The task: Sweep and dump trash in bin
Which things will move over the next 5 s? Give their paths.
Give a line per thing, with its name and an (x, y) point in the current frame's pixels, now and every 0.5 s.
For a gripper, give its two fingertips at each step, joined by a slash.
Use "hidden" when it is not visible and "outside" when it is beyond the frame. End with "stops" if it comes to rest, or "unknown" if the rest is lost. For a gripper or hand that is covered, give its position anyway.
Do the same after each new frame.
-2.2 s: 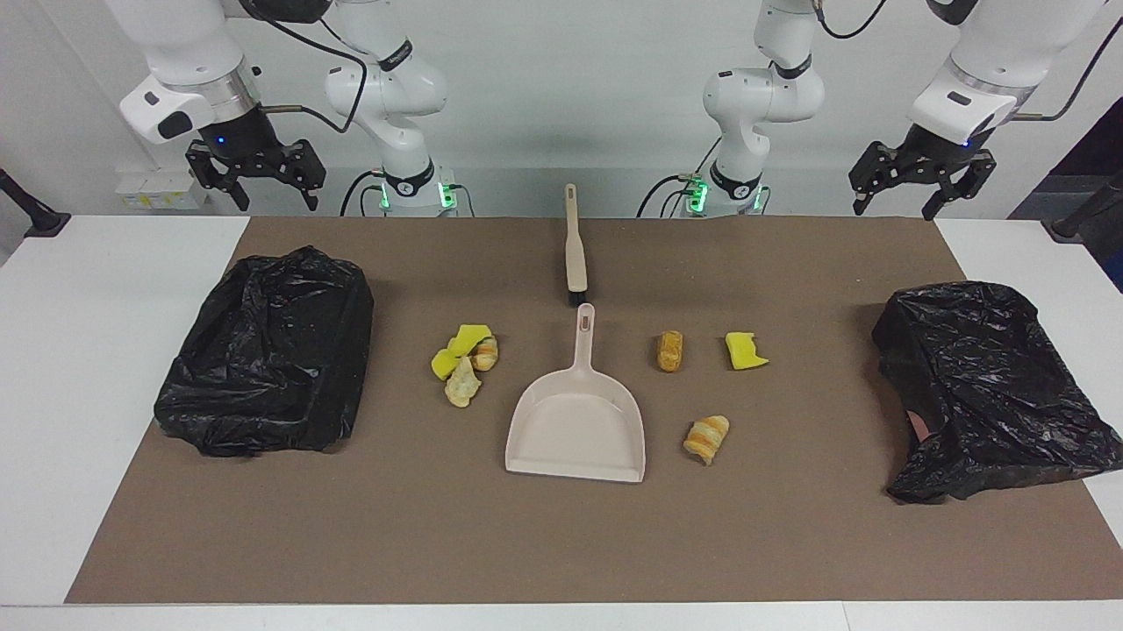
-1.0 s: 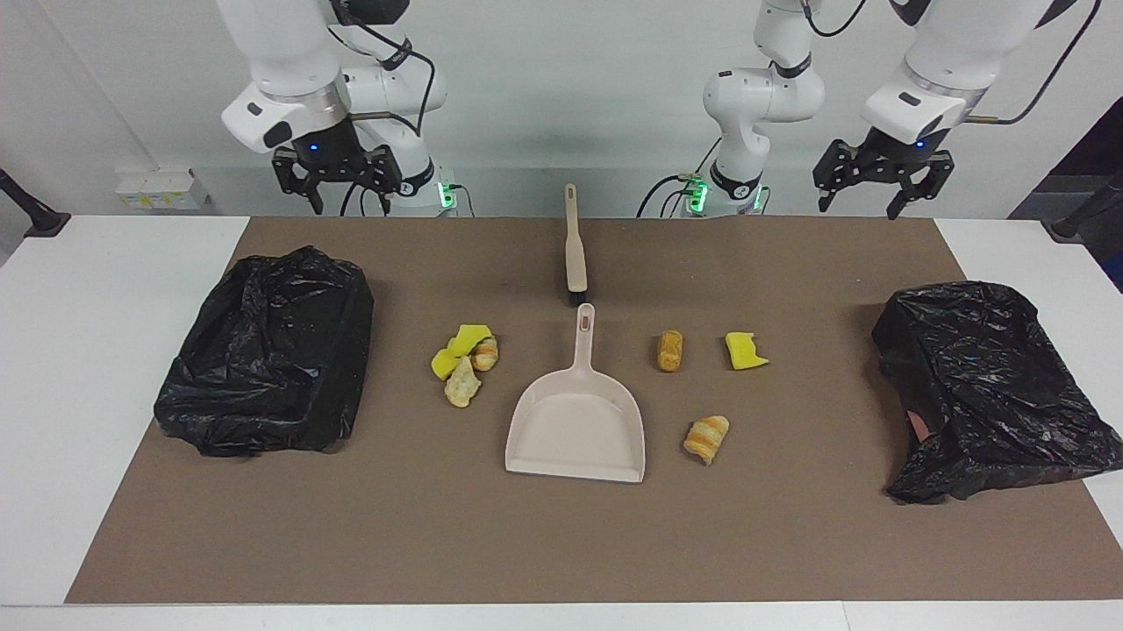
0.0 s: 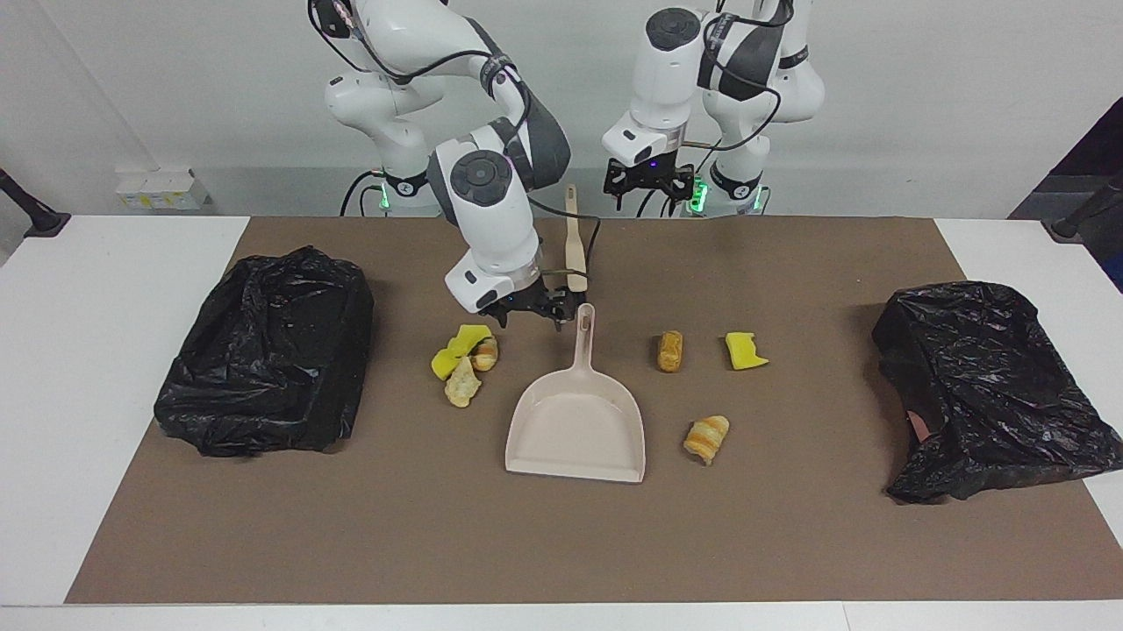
beige dustpan: (576, 414) (576, 414) (576, 414) (578, 413) (582, 401) (583, 382) (580, 348) (585, 339) stops
beige hand brush: (576, 247) hidden hidden hidden hidden (695, 284) (778, 306) (785, 319) (725, 314) (653, 305) (675, 332)
small brown bread roll: (670, 351) (670, 351) (670, 351) (670, 351) (670, 351) (670, 351) (670, 351) (670, 351) (641, 348) (606, 346) (600, 347)
yellow sponge piece: (744, 351) (744, 351) (744, 351) (744, 351) (744, 351) (744, 351) (744, 351) (744, 351) (690, 339) (624, 324) (612, 321)
robot's left gripper: (620, 208)/(667, 212) (575, 217)/(618, 218) (557, 216)/(594, 218) (569, 221)/(579, 221) (599, 224)/(611, 224) (685, 245)/(698, 244) (760, 268)/(772, 266) (763, 282)/(775, 280) (706, 287)/(718, 287) (637, 267)/(649, 269) (670, 289)/(682, 292)
robot's right gripper: (507, 325)/(558, 328) (553, 346)/(603, 350) (556, 343)/(604, 343) (569, 345)/(591, 345) (569, 344)/(585, 341) (501, 322)/(514, 312) (504, 314)/(512, 301) (522, 312)/(528, 300) stops

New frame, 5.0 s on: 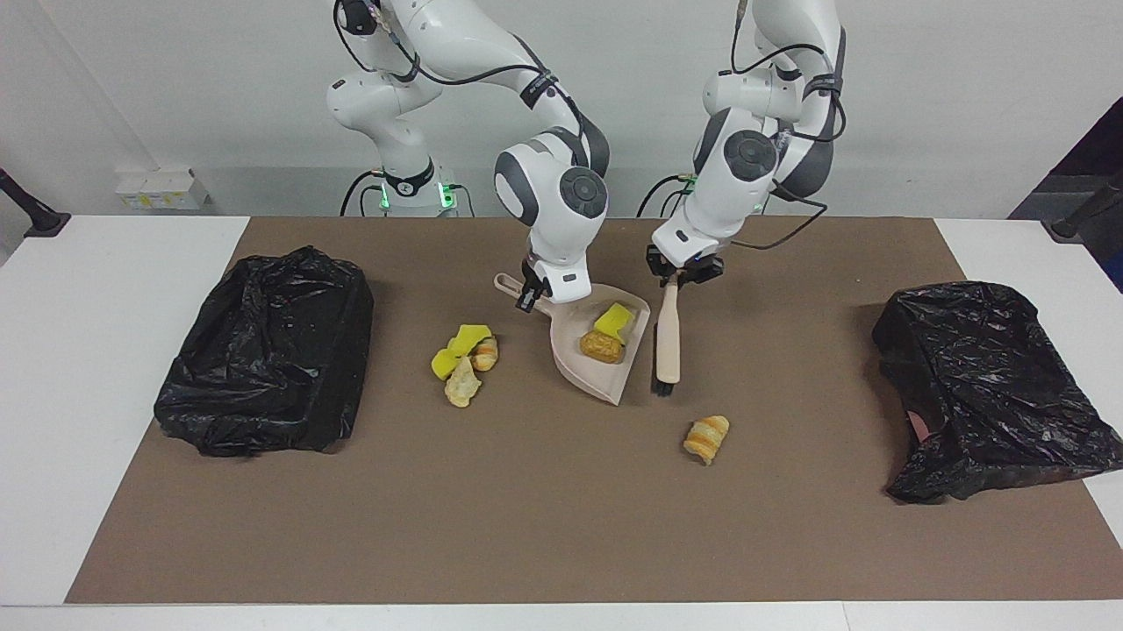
beige dustpan: (588, 335) (588, 335) (588, 335) (588, 335) (586, 333) (584, 333) (576, 334) (524, 328) (400, 310) (261, 296) (238, 298)
beige hand brush: (669, 326) (750, 397) (756, 428) (707, 398) (640, 337) (648, 320) (688, 302) (687, 268) (650, 246) (617, 240) (614, 242)
small brown bread roll: (600, 347) (600, 347) (600, 347) (597, 345) (575, 329) (572, 327) (564, 331) (509, 324) (384, 304) (246, 290) (238, 296)
yellow sponge piece: (612, 321) (612, 321) (612, 321) (612, 320) (607, 313) (603, 311) (595, 313) (545, 304) (426, 282) (290, 269) (274, 273)
striped croissant piece: (705, 438) (705, 438) (702, 436) (672, 410) (605, 347) (598, 345) (593, 354) (538, 347) (415, 327) (281, 312) (273, 319)
robot's left gripper: (663, 285)/(676, 287) (755, 349)/(769, 353) (780, 384)/(794, 391) (734, 358)/(745, 366) (663, 299)/(672, 307) (663, 279)/(675, 284) (695, 256)/(708, 258) (679, 235)/(692, 235) (631, 210)/(643, 209) (601, 214)/(612, 213) (597, 216)/(607, 215)
robot's right gripper: (524, 307)/(530, 296) (523, 308)/(530, 296) (523, 308)/(529, 296) (522, 308)/(528, 296) (520, 307)/(526, 295) (519, 307)/(526, 295) (517, 308)/(524, 296) (460, 295)/(469, 283) (312, 271)/(323, 258) (162, 256)/(175, 243) (147, 266)/(155, 251)

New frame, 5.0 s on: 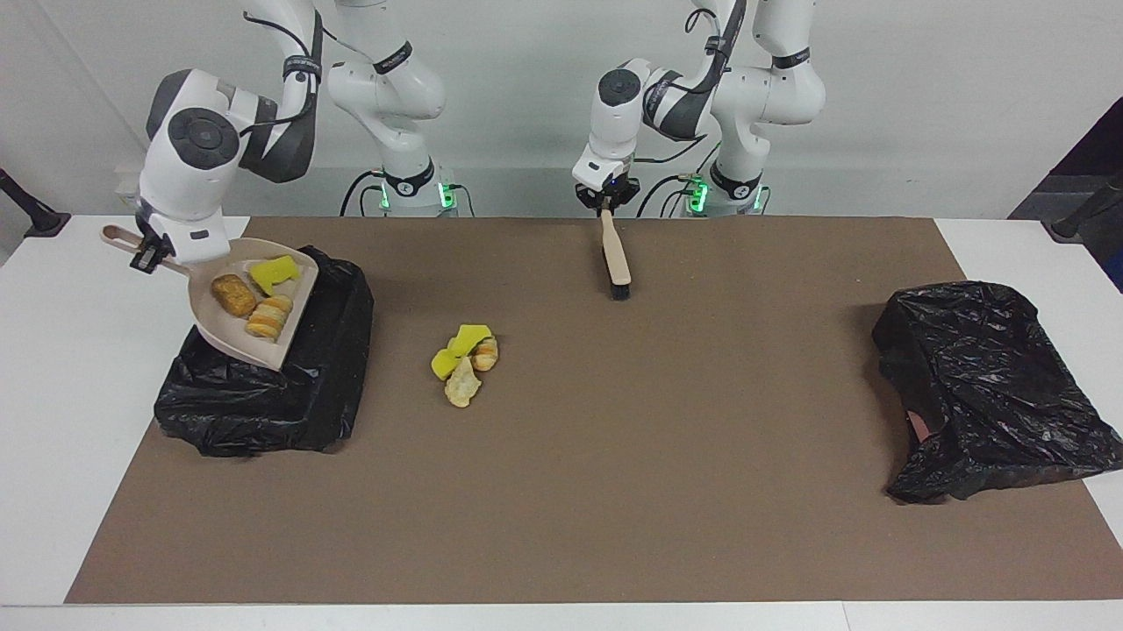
beige dustpan: (239, 298) (233, 293) (222, 289) (226, 289) (240, 270) (300, 255) (392, 276) (500, 320) (589, 369) (632, 397) (637, 405)
small brown bread roll: (233, 294) (296, 312) (305, 309) (300, 315) (298, 312) hidden (298, 312) stops
yellow sponge piece: (274, 273) (281, 272) (285, 273) (303, 295) (312, 300) hidden (325, 291) stops
striped croissant piece: (269, 317) (319, 335) stops
robot's left gripper: (597, 216)/(607, 215) (585, 215)/(616, 215) (640, 239)/(686, 242) (736, 271)/(792, 277) (823, 235)/(887, 241) (849, 214)/(916, 220) stops
robot's right gripper: (147, 265)/(156, 250) (145, 263)/(152, 247) (137, 248)/(144, 231) (147, 231)/(159, 218) (149, 195)/(164, 183) (212, 182)/(228, 172) (326, 201)/(344, 195) (477, 244)/(494, 243) (586, 308)/(602, 308) (616, 328)/(631, 327) (622, 338)/(638, 338)

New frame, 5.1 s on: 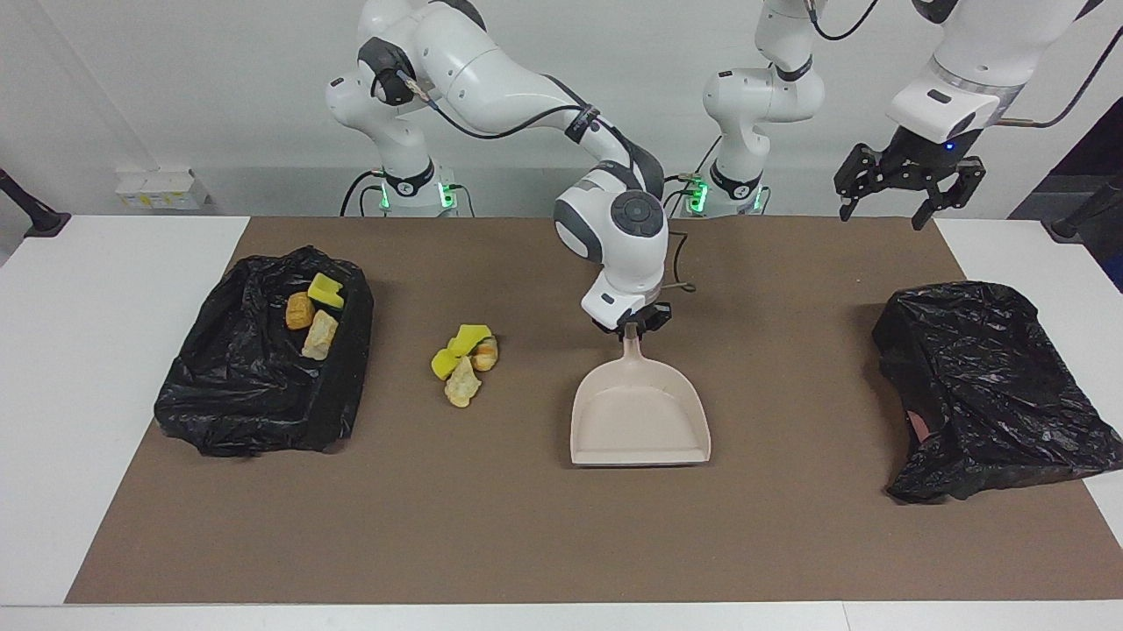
beige dustpan: (639, 407) (639, 407) (639, 407) (639, 407) (639, 407) (639, 407) (639, 407) (627, 408) (623, 399) (612, 368) (598, 351)
beige hand brush: hidden hidden (612, 242) (612, 242) (612, 242) (612, 242) (611, 242) (612, 240) (580, 245) (499, 270) (439, 313)
robot's left gripper: (848, 216)/(916, 223) (841, 243)/(908, 251) (788, 283)/(852, 292) (676, 314)/(731, 324) (613, 328)/(662, 335) (615, 336)/(648, 340) (617, 336)/(647, 340) (630, 340)/(645, 343) (670, 322)/(683, 332) (668, 316)/(675, 330) (644, 311)/(649, 324)
robot's right gripper: (621, 339)/(637, 338) (611, 337)/(644, 334) (598, 275)/(645, 269) (590, 216)/(630, 206) (584, 219)/(622, 210) (585, 220)/(618, 212) (593, 221)/(608, 217) (594, 218)/(605, 216) (536, 214)/(548, 213) (441, 259)/(454, 259) (391, 305)/(404, 304)

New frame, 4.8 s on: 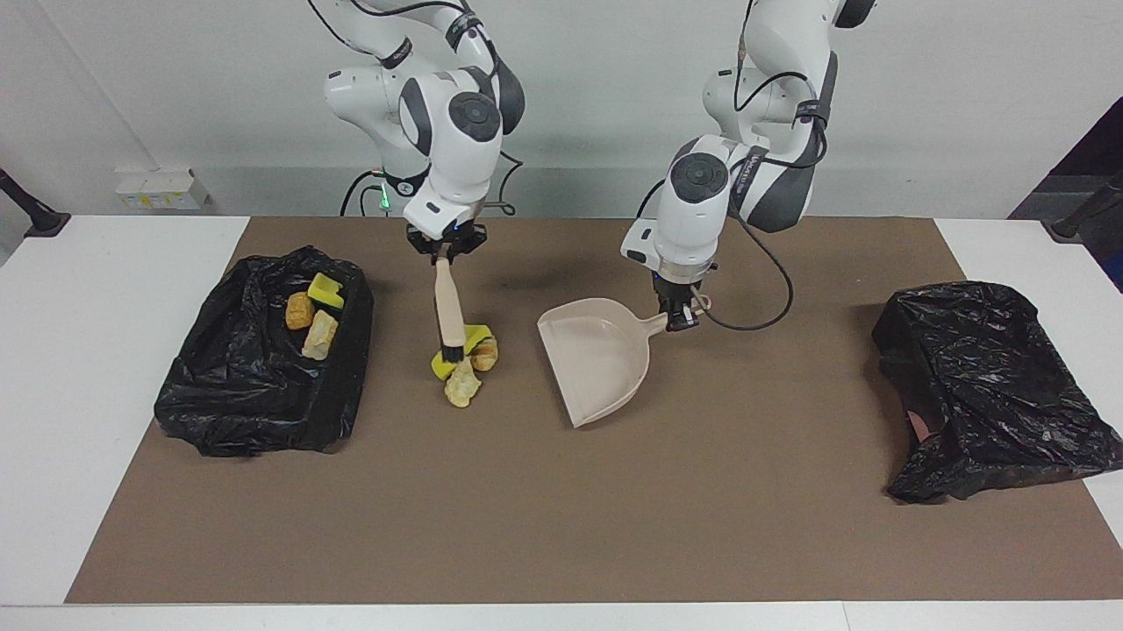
beige dustpan: (604, 354) (588, 347) (584, 340) (584, 340) (584, 340) (584, 340) (576, 320) (581, 316) (621, 322) (697, 323) (817, 314)
beige hand brush: (447, 300) (425, 335) (460, 345) (503, 333) (538, 317) (473, 322) (487, 321) (525, 305) (511, 283) (554, 251) (589, 257)
yellow-green sponge piece: (470, 337) (470, 337) (493, 325) (496, 321) (491, 331) (488, 337) (514, 328) (560, 300) (598, 303) (671, 302) (787, 293)
yellow-green sponge piece: (446, 361) (446, 361) (483, 344) (542, 321) (591, 327) (601, 332) (588, 317) (597, 317) (633, 327) (710, 326) (837, 315)
small golden bread piece: (486, 354) (486, 354) (505, 344) hidden (590, 326) (590, 325) (581, 310) (586, 305) (624, 310) (699, 310) (818, 304)
pale bread chunk: (461, 382) (461, 382) (494, 373) (542, 360) (576, 352) (583, 357) (567, 345) (573, 339) (604, 347) (681, 349) (814, 341)
robot's left gripper: (650, 311)/(656, 324) (637, 308)/(642, 320) (641, 303)/(647, 315) (642, 303)/(648, 315) (643, 304)/(649, 316) (642, 302)/(648, 314) (631, 287)/(636, 299) (635, 285)/(640, 297) (678, 299)/(681, 312) (790, 296)/(795, 309) (907, 276)/(918, 289)
robot's right gripper: (391, 290)/(404, 289) (398, 312)/(411, 311) (450, 306)/(462, 304) (521, 288)/(532, 285) (512, 272)/(524, 269) (415, 290)/(428, 287) (475, 285)/(486, 281) (509, 274)/(520, 271) (503, 248)/(516, 247) (560, 216)/(572, 215) (582, 229)/(593, 229)

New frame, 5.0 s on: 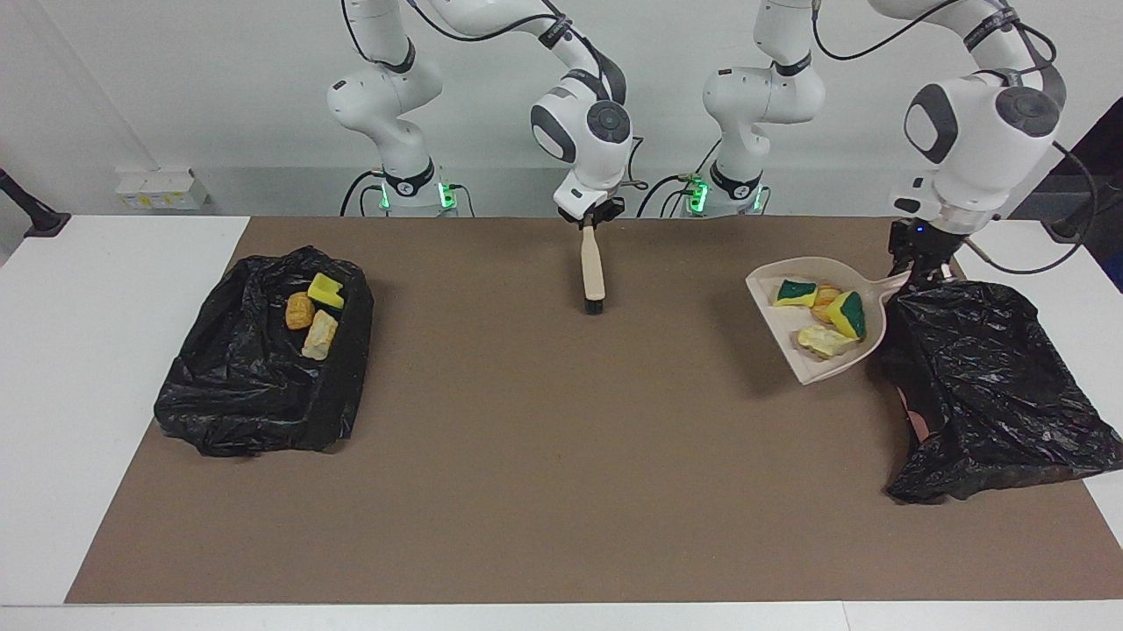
beige dustpan: (825, 314) (912, 310) (1002, 320) (1058, 312) (1062, 274) (985, 292) (881, 325) (721, 379) (643, 399) (622, 408) (608, 417)
yellow-green sponge piece: (795, 293) (876, 291) (959, 301) (956, 318) (935, 326) (935, 326) hidden (935, 326) stops
yellow-green sponge piece: (846, 314) (934, 307) (1026, 312) (1017, 329) (988, 338) hidden (988, 338) stops
small golden bread piece: (826, 303) (909, 299) (996, 307) hidden hidden hidden hidden hidden hidden hidden hidden
pale bread chunk: (823, 340) (916, 335) (1009, 343) (988, 358) (958, 366) stops
robot's left gripper: (915, 276)/(926, 288) (1047, 265)/(1063, 276) outside outside outside (1043, 235)/(1058, 250) (869, 276)/(886, 286) (716, 310)/(734, 315) (632, 328)/(649, 330) (607, 343)/(624, 344) (599, 346)/(617, 347)
robot's right gripper: (582, 230)/(593, 229) (578, 234)/(598, 233) (567, 243)/(607, 242) (512, 298)/(558, 298) (389, 325)/(444, 325) (282, 275)/(343, 279) (238, 213)/(301, 216) (243, 215)/(306, 217) (243, 205)/(307, 207) stops

